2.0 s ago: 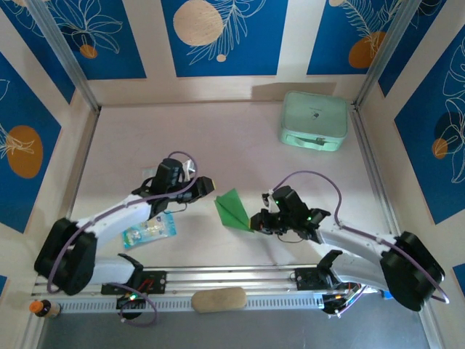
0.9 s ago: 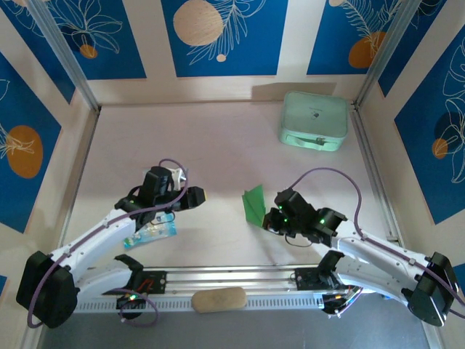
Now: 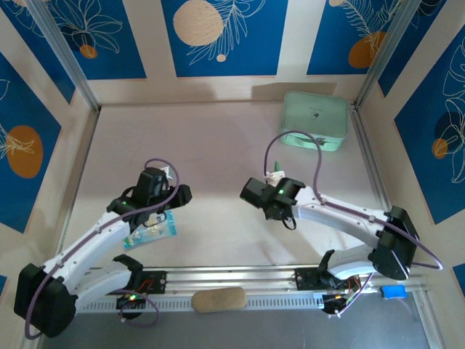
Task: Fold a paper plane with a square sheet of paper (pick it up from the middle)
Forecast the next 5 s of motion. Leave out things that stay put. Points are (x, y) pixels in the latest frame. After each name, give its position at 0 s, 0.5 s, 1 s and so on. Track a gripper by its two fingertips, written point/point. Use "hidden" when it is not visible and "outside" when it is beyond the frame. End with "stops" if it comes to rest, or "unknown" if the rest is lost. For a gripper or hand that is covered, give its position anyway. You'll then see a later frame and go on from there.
green folded paper: (275, 188) (260, 199) (253, 204) (252, 204) (247, 207) (243, 212) stops
robot's left gripper: (177, 195)/(188, 192) (160, 196)/(173, 192) (170, 202)/(180, 199) (193, 210)/(197, 208) (201, 208)/(205, 206) (225, 198)/(227, 197) (237, 206)/(238, 206) stops
robot's right gripper: (284, 202)/(284, 202) (262, 216)/(264, 215) (242, 212)/(248, 211) (254, 214)/(256, 214) (245, 220)/(247, 221) (241, 212)/(244, 215) (257, 211)/(262, 215) (255, 216)/(261, 220) (248, 207)/(254, 210) (246, 200)/(251, 203) (250, 202)/(250, 202)

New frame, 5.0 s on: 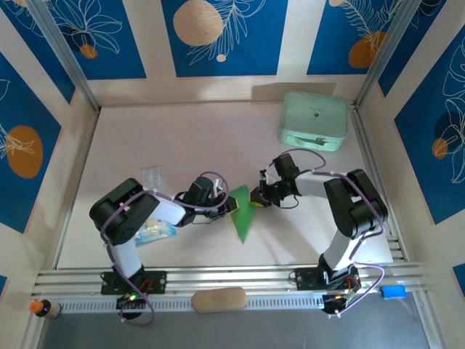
green folded paper: (242, 211) (242, 220) (244, 220) (245, 220) (250, 217) (255, 214) stops
robot's left gripper: (236, 208)/(238, 206) (236, 208)/(238, 206) (236, 209)/(236, 209) (237, 209)/(237, 209) (237, 208)/(241, 207) (242, 223)/(251, 229) (243, 222)/(249, 228) stops
robot's right gripper: (250, 202)/(250, 202) (255, 217)/(255, 217) (253, 211)/(257, 214) (251, 209)/(254, 211) (257, 207)/(257, 207) (264, 205)/(264, 205) stops

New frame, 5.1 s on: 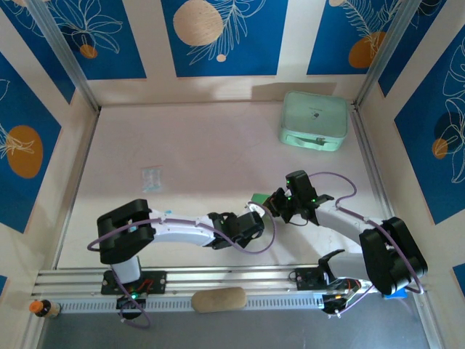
robot's left gripper: (244, 224)/(247, 227) (245, 224)/(248, 227) (245, 225)/(248, 228) (245, 226)/(246, 227) (245, 227)/(245, 227) (248, 226)/(248, 226) (254, 225)/(254, 225) (256, 223)/(256, 223) stops
robot's right gripper: (264, 206)/(264, 206) (265, 206)/(265, 206) (265, 206)/(265, 206) (265, 206)/(265, 206) (273, 203)/(277, 208) (277, 202)/(281, 207) (263, 207)/(265, 209) (257, 206)/(259, 207) (263, 206)/(264, 206) stops

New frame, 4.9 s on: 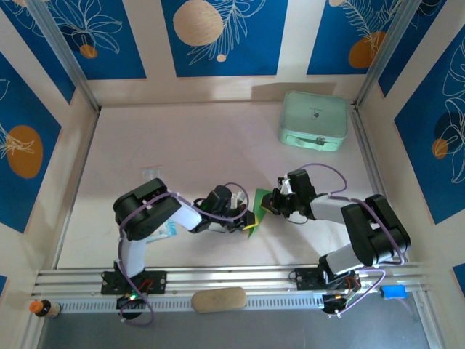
robot's left gripper: (258, 224)/(258, 224) (257, 223)/(257, 223) (256, 225)/(260, 223) (256, 226)/(256, 226) (252, 228)/(255, 227) (252, 228)/(252, 228) (249, 230)/(252, 229) (249, 230)/(251, 230) (248, 231)/(249, 231) (247, 233)/(248, 233) (241, 237)/(244, 237)

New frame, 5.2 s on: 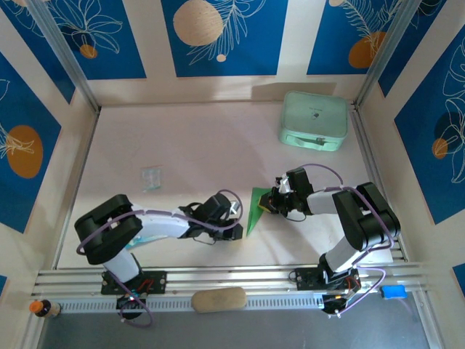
green folded paper: (258, 207) (258, 207) (257, 207) (256, 207) (255, 208) (263, 198) (268, 195) (255, 212) stops
robot's left gripper: (241, 236)/(242, 236) (257, 220)/(258, 220) (255, 216)/(255, 216) (253, 218)/(253, 218) (252, 218)/(252, 218) (251, 219)/(251, 219) (245, 221)/(245, 221) (237, 220)/(240, 220) (242, 220)/(250, 220) (243, 221)/(252, 222) (243, 222)/(247, 223)
robot's right gripper: (260, 204)/(260, 205) (259, 204)/(260, 205) (259, 204)/(260, 205) (267, 200)/(268, 201) (255, 207)/(256, 207) (263, 196)/(264, 197) (270, 189)/(271, 189) (254, 210)/(255, 210) stops

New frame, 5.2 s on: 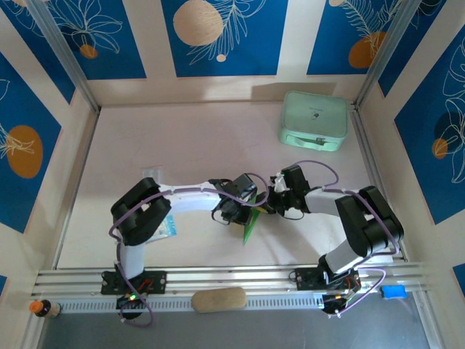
robot's left gripper: (243, 222)/(246, 223) (243, 222)/(246, 223) (243, 223)/(245, 224) (243, 223)/(245, 224) (243, 223)/(244, 224) (243, 223)/(244, 224) (244, 222)/(245, 223) (243, 218)/(248, 219) (263, 219)/(265, 219) (259, 221)/(260, 221) (252, 224)/(253, 225)
robot's right gripper: (255, 205)/(256, 205) (260, 200)/(261, 200) (262, 201)/(263, 201) (267, 197)/(268, 198) (265, 192)/(266, 193) (261, 198)/(262, 198) (263, 204)/(263, 205) stops

